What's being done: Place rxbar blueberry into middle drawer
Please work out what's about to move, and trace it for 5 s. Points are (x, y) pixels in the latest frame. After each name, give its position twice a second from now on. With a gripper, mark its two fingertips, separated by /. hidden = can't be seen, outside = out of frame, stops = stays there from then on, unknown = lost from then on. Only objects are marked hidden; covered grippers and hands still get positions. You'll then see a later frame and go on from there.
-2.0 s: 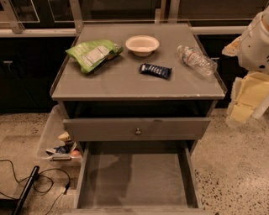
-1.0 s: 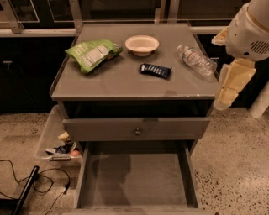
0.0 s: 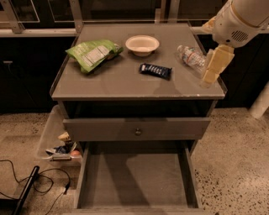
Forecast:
robot gripper: (204, 85)/(202, 29) (190, 82)/(189, 31) (175, 80)/(176, 34) (164, 78)/(165, 39) (158, 79)/(160, 49) (157, 79)/(161, 49) (155, 81)/(160, 50) (153, 84)/(159, 53) (151, 86)/(158, 56) (150, 83)/(155, 61) (149, 79)/(152, 66)

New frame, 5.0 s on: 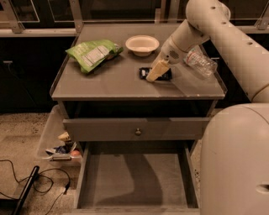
dark blue rxbar blueberry bar: (156, 74) (155, 74) (155, 74) (156, 75) (162, 81) (170, 91) (177, 108) (167, 130) (160, 142) (152, 158) (148, 167)
robot gripper: (149, 79)/(152, 66) (150, 78)/(151, 67) (150, 78)/(151, 67) (150, 79)/(152, 68) (157, 86)/(157, 72) (165, 97)/(164, 81) (170, 115)/(171, 97) (160, 136)/(163, 119) (153, 147)/(156, 131) (145, 162)/(150, 148) (141, 170)/(146, 157)

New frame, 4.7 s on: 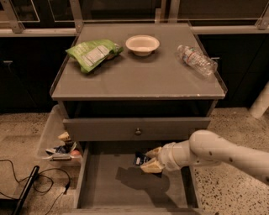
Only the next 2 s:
dark blue rxbar blueberry bar: (149, 165) (147, 168) (150, 174) (154, 178) (153, 178)
robot gripper: (142, 168)/(146, 155) (141, 171)/(146, 159) (145, 176)/(149, 165) (148, 180)/(153, 170) (148, 180)/(152, 170)

